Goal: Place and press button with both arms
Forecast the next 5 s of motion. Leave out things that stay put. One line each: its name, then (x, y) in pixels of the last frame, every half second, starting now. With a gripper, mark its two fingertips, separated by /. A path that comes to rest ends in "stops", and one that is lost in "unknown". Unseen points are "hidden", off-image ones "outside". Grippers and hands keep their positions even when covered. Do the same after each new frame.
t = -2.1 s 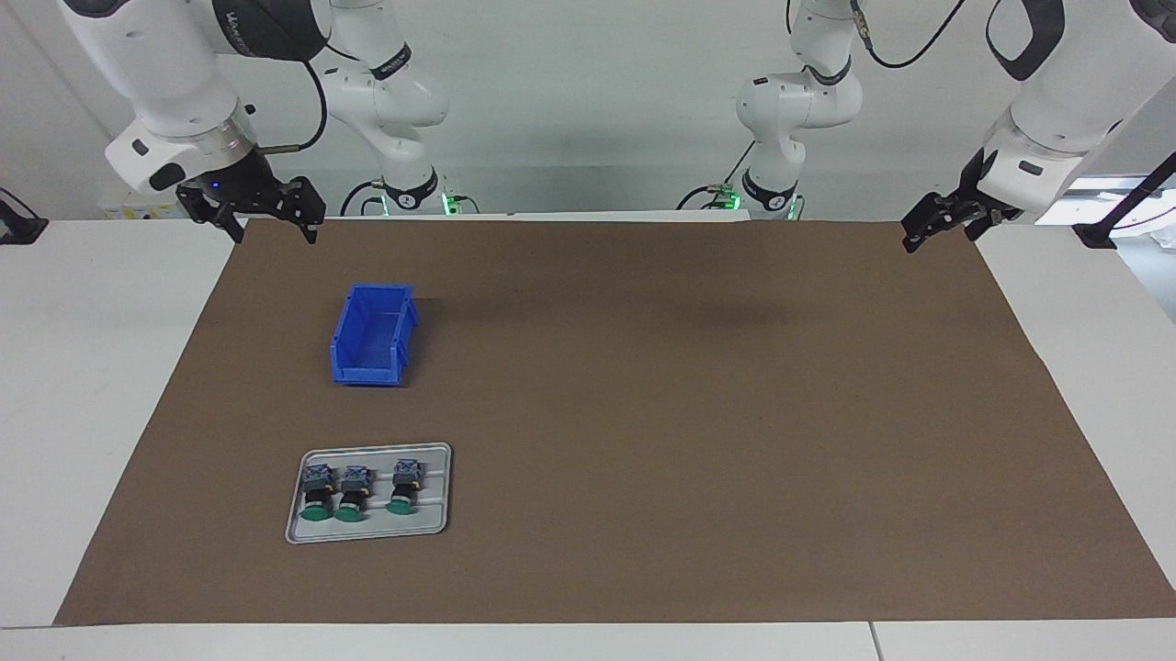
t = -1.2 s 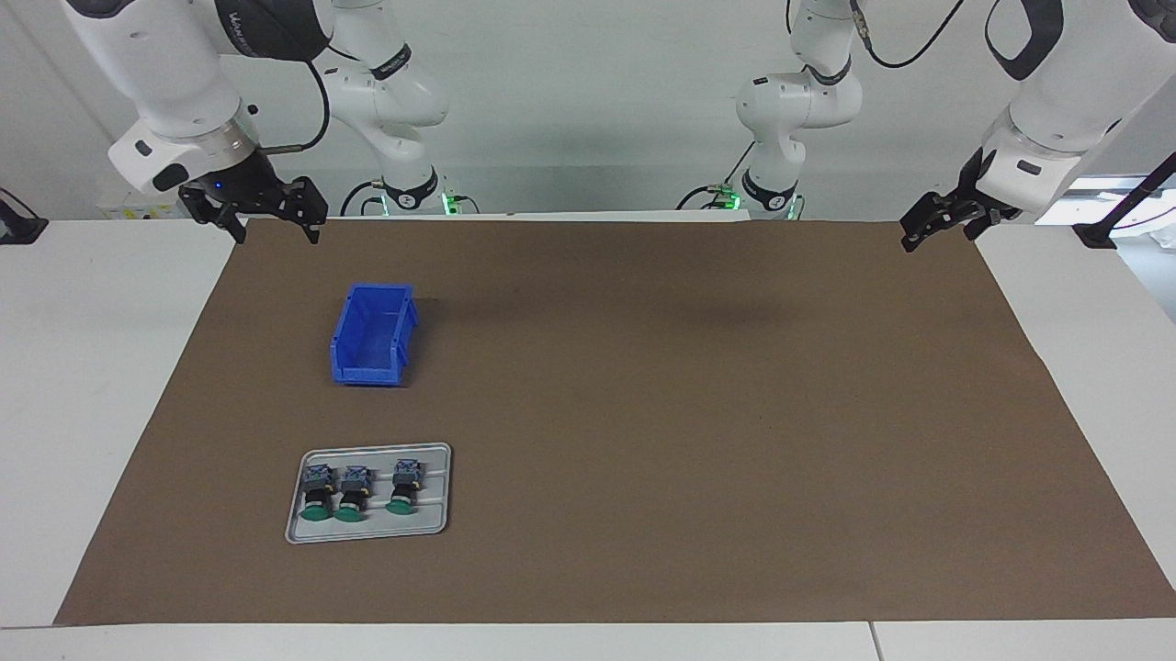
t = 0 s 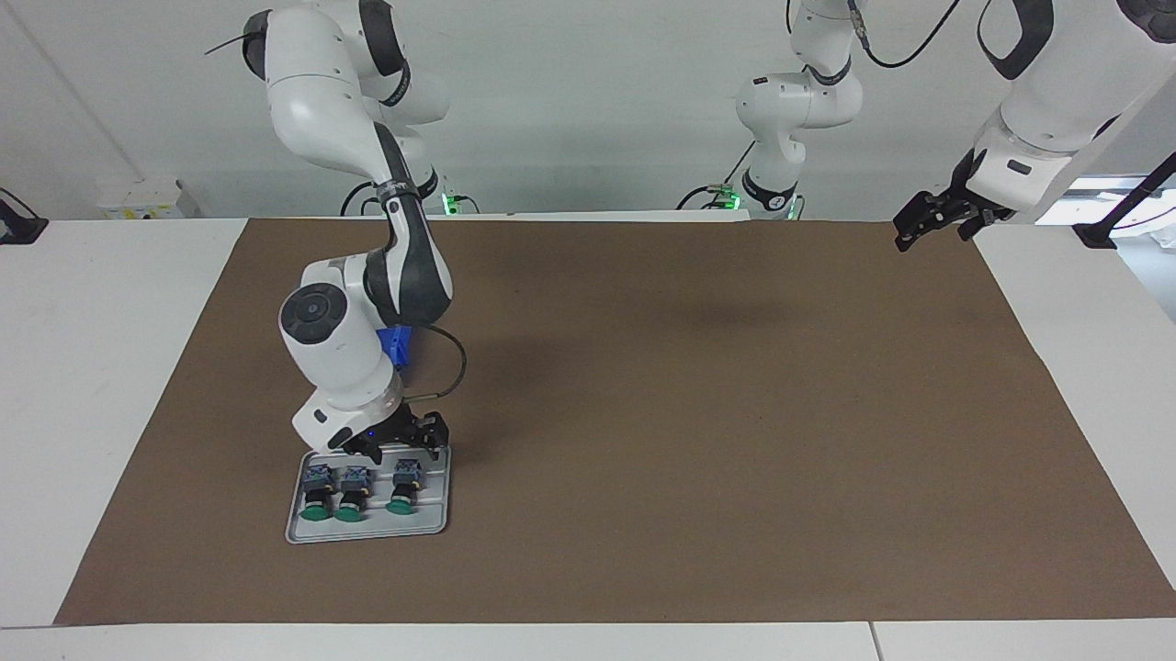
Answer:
green push button: (404, 487) (404, 487) (405, 484) (414, 441) (424, 398) (490, 359) (581, 322) (593, 340) stops
robot's right gripper: (381, 460)/(432, 456) (373, 474)/(419, 471) (383, 484)/(423, 481) (392, 480)/(416, 478) (390, 417)/(416, 417) (510, 324)/(531, 334) (591, 310)/(604, 325) (602, 334)/(605, 352) (595, 338)/(598, 356) (607, 315)/(616, 356) (480, 282)/(512, 320)

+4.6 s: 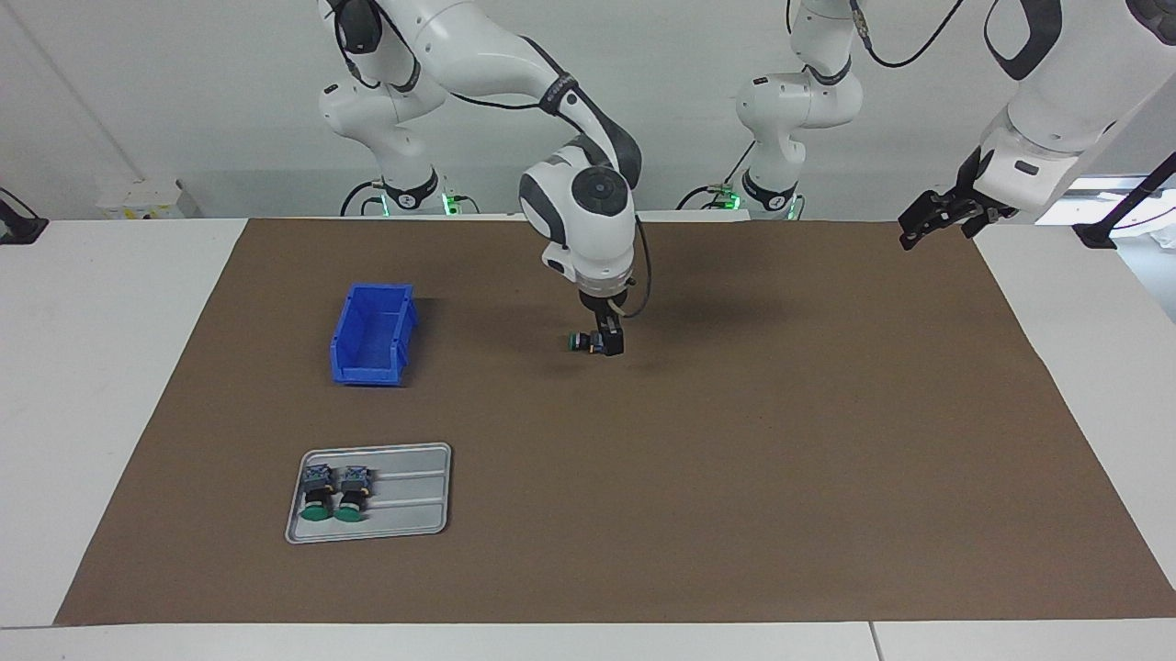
green push button: (590, 342) (590, 342) (590, 342) (590, 342) (590, 342) (590, 342) (590, 342) (590, 342) (590, 342) (610, 342) (623, 335)
robot's left gripper: (909, 243)/(967, 231) (879, 254)/(928, 230) (775, 278)/(811, 244) (691, 310)/(710, 268) (617, 329)/(623, 285) (582, 358)/(583, 316) (584, 367)/(584, 327) (579, 358)/(580, 333) (577, 352)/(578, 338) (598, 355)/(598, 340) (613, 344)/(613, 328)
robot's right gripper: (587, 308)/(601, 350) (428, 279)/(468, 312) (286, 291)/(344, 299) (261, 251)/(328, 249) (260, 251)/(326, 246) (251, 251)/(318, 246) stops

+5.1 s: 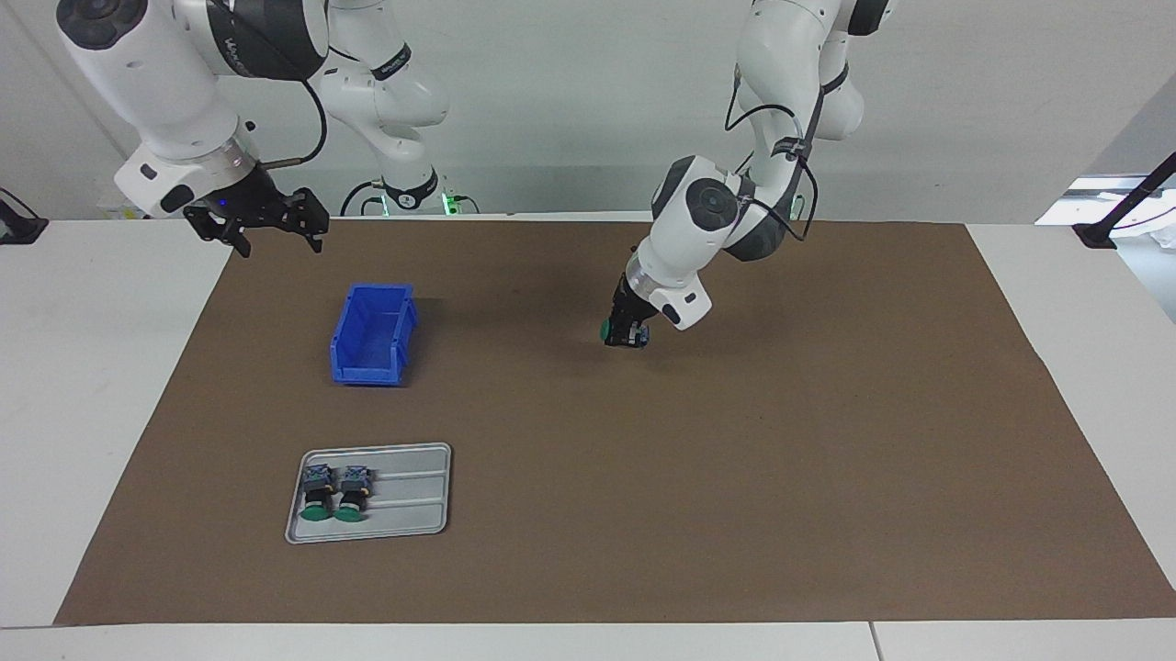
green push button: (625, 334) (611, 340) (620, 348) (630, 342) (642, 344) (650, 345) stops
robot's left gripper: (611, 345)/(611, 329) (594, 352)/(593, 336) (611, 360)/(608, 344) (622, 349)/(618, 335) (648, 349)/(643, 336) (644, 349)/(640, 337) (645, 348)/(640, 334) (650, 352)/(641, 329) (660, 355)/(646, 321) (667, 352)/(651, 320) (661, 335)/(650, 309)

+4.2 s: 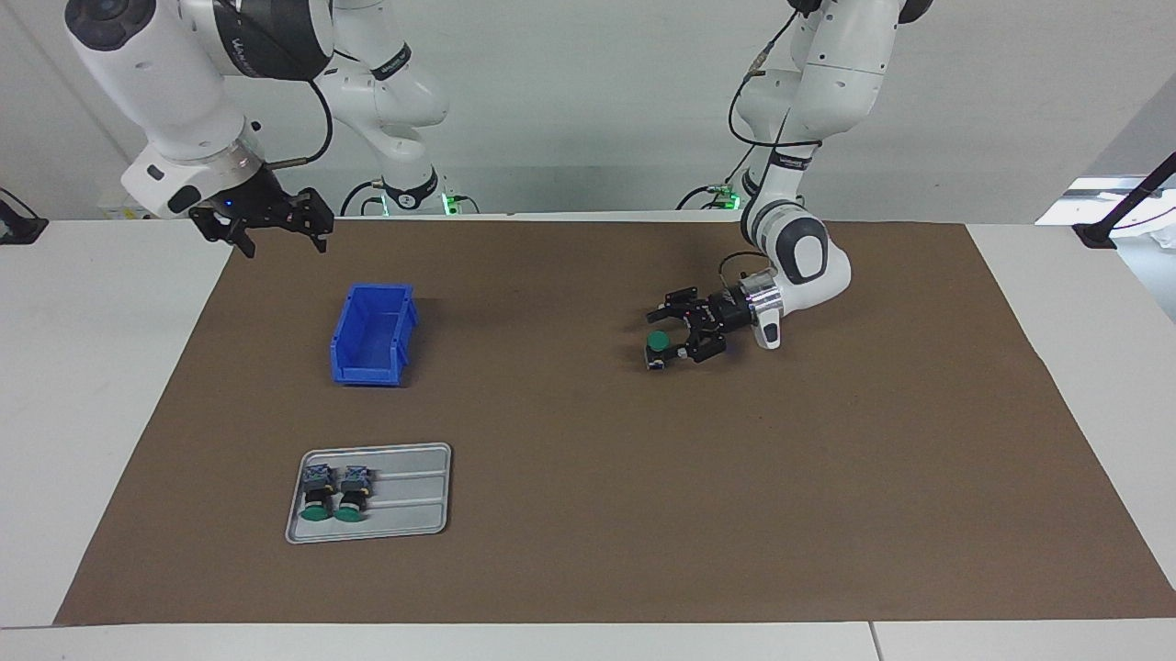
robot's left gripper: (665, 357)/(650, 323) (662, 344)/(648, 314) (669, 333)/(662, 310) (703, 347)/(691, 327) (674, 335)/(677, 325) (665, 324)/(674, 319) stops

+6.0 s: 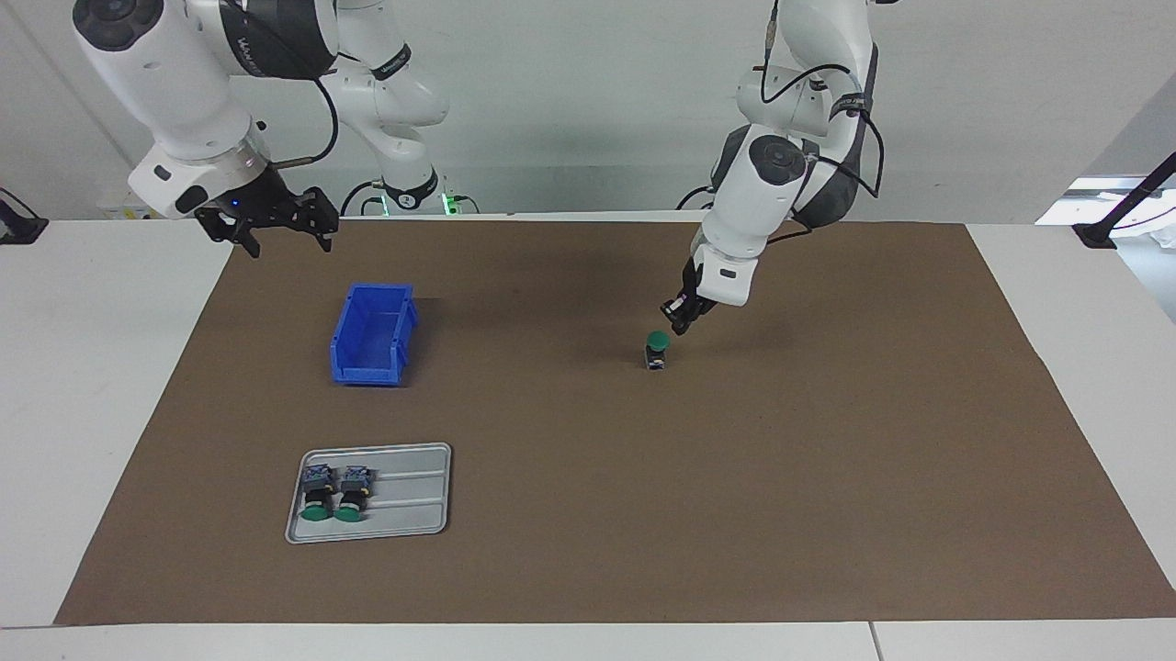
robot's left gripper: (678, 332)/(680, 331) (666, 338)/(667, 337) (653, 335)/(654, 335) (655, 336)/(656, 335) (654, 338)/(655, 338) (664, 335)/(666, 335) (727, 344)/(749, 330) (849, 325)/(892, 304) (908, 272)/(961, 256) (916, 252)/(973, 238) (936, 253)/(997, 247)
robot's right gripper: (259, 251)/(325, 246) (259, 251)/(325, 246) (259, 251)/(325, 246) (259, 251)/(325, 246) (259, 251)/(325, 246) (259, 251)/(325, 246) (317, 251)/(381, 243) (519, 267)/(578, 265) (630, 329)/(681, 330) (636, 355)/(683, 353) (644, 359)/(670, 357)

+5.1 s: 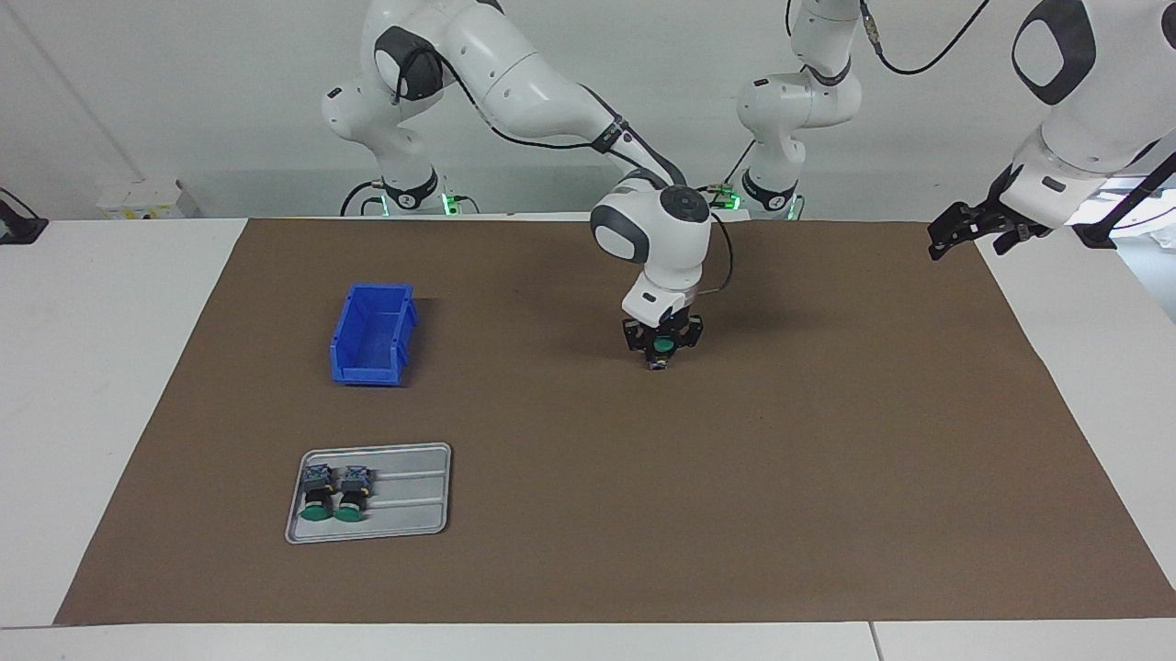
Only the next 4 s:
green push button: (660, 351) (531, 339) (447, 331) (390, 327) (365, 328) (369, 341) (375, 353) stops
robot's left gripper: (938, 253)/(998, 247) (932, 254)/(992, 248) (933, 253)/(991, 245) (936, 253)/(994, 244) (941, 251)/(1000, 243) (940, 251)/(997, 239) (938, 236)/(993, 224) stops
robot's right gripper: (646, 360)/(667, 358) (563, 359)/(585, 358) (373, 314)/(396, 311) (351, 325)/(373, 322) (361, 335)/(382, 333) (363, 336)/(384, 333) (351, 337)/(389, 331) (306, 298)/(365, 290) (249, 217)/(316, 210)

